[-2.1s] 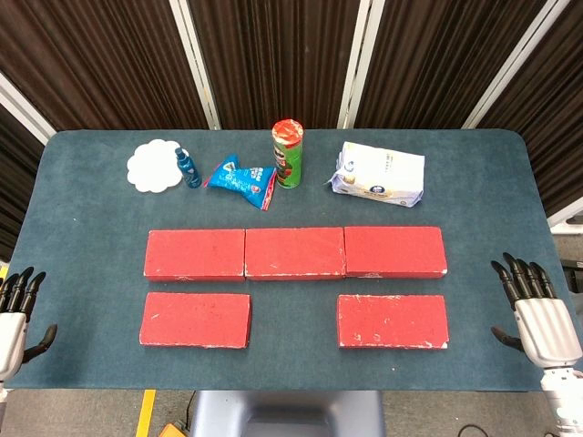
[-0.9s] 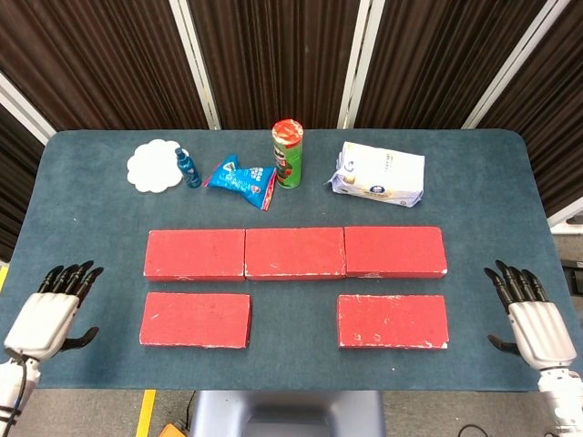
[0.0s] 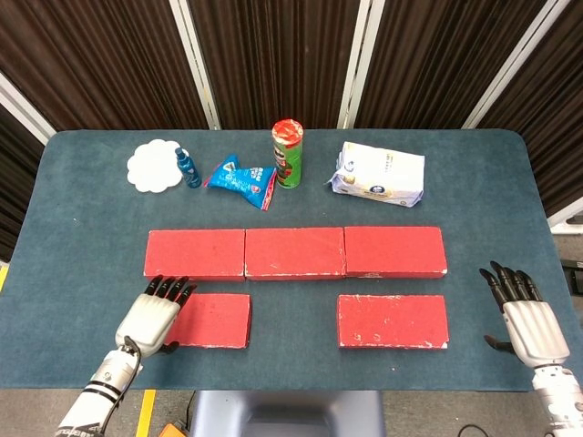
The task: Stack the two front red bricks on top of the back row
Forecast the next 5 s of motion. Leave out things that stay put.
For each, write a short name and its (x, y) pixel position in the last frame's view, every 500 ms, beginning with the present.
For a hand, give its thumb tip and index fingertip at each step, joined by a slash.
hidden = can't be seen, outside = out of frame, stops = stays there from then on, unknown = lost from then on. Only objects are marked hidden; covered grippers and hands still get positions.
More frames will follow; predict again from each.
left robot hand: (177, 344)/(194, 286) (185, 353)/(202, 294) (194, 360)/(211, 300) (201, 355)/(217, 296) (201, 352)/(216, 292) (197, 352)/(214, 291) (194, 351)/(210, 290) (191, 349)/(205, 288) (187, 348)/(200, 288) (185, 348)/(197, 289) (177, 344)/(190, 285)
right robot hand: (486, 337)/(481, 269) (483, 338)/(478, 271) (482, 339)/(476, 272) (480, 341)/(474, 274) (479, 341)/(473, 275) (479, 341)/(473, 275) (479, 342)/(472, 275) (478, 343)/(472, 276) (478, 343)/(471, 277) (479, 341)/(473, 275) (484, 338)/(480, 271)

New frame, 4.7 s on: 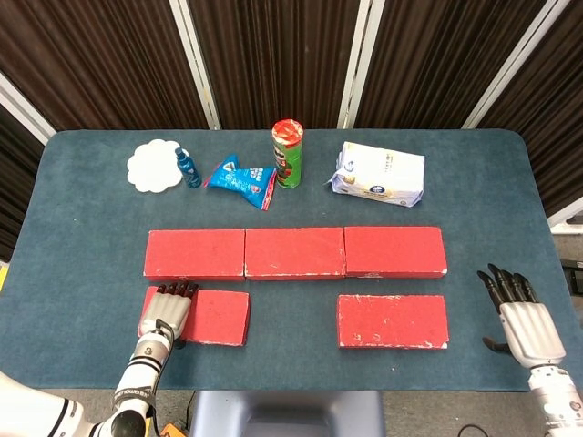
smooth red brick: (194, 316) (185, 315) (181, 292) (189, 270) (235, 255) (249, 250) (253, 245) (247, 246) stops
left robot hand: (182, 344)/(196, 285) (173, 343)/(186, 285) (169, 325)/(183, 261) (177, 305)/(191, 238) (232, 284)/(236, 224) (249, 277)/(248, 219) (255, 273)/(251, 215) (250, 274)/(246, 216) (245, 276)/(242, 218) stops

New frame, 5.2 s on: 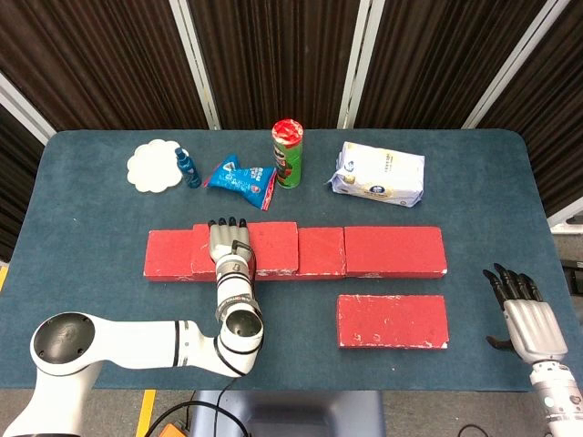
left robot hand: (247, 276)/(243, 219) (248, 276)/(244, 219) (248, 275)/(244, 218) (247, 277)/(243, 220) (248, 277)/(244, 219) (247, 277)/(245, 220) (248, 278)/(247, 220) (248, 276)/(247, 219) (247, 276)/(246, 219) (241, 271)/(242, 213) (202, 254)/(208, 192)

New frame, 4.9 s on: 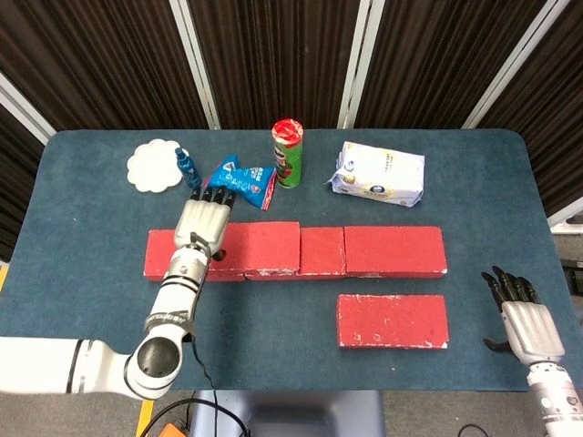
chipped red brick: (393, 321) (393, 321) (393, 321) (393, 321) (393, 321) (393, 321) (393, 321) (390, 320) (392, 306) (394, 269) (379, 247)
left robot hand: (223, 254)/(232, 193) (117, 252)/(112, 186) (64, 316)/(54, 257) (64, 328)/(50, 271) (63, 329)/(48, 272) (62, 330)/(46, 272) (59, 330)/(43, 271) (57, 329)/(40, 271) (56, 329)/(37, 272) stops
right robot hand: (485, 341)/(483, 273) (487, 338)/(486, 271) (472, 340)/(467, 273) (443, 345)/(432, 281) (419, 356)/(401, 292) (408, 355)/(391, 292) (403, 351)/(387, 291) (398, 350)/(381, 290) (400, 335)/(382, 274) (402, 298)/(383, 237) (388, 274)/(367, 216)

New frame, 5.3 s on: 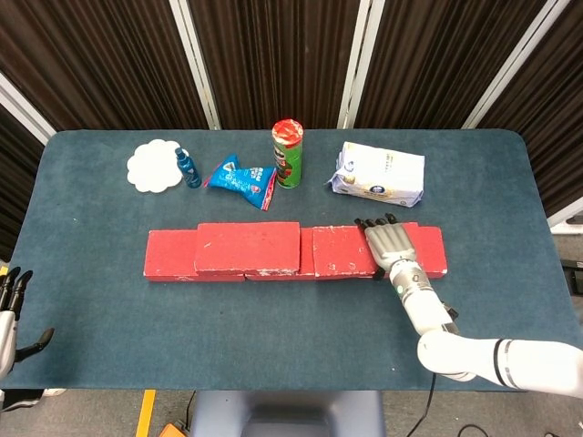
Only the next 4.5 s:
chipped red brick: (366, 250) (367, 246) (359, 245) (354, 245) (352, 246) stops
right robot hand: (376, 277)/(356, 220) (374, 272)/(356, 216) (366, 272)/(349, 215) (361, 272)/(344, 216) (359, 272)/(342, 216) (357, 272)/(340, 216) (357, 272)/(339, 216) (358, 274)/(338, 214) (394, 298)/(379, 235) (461, 339)/(457, 275)

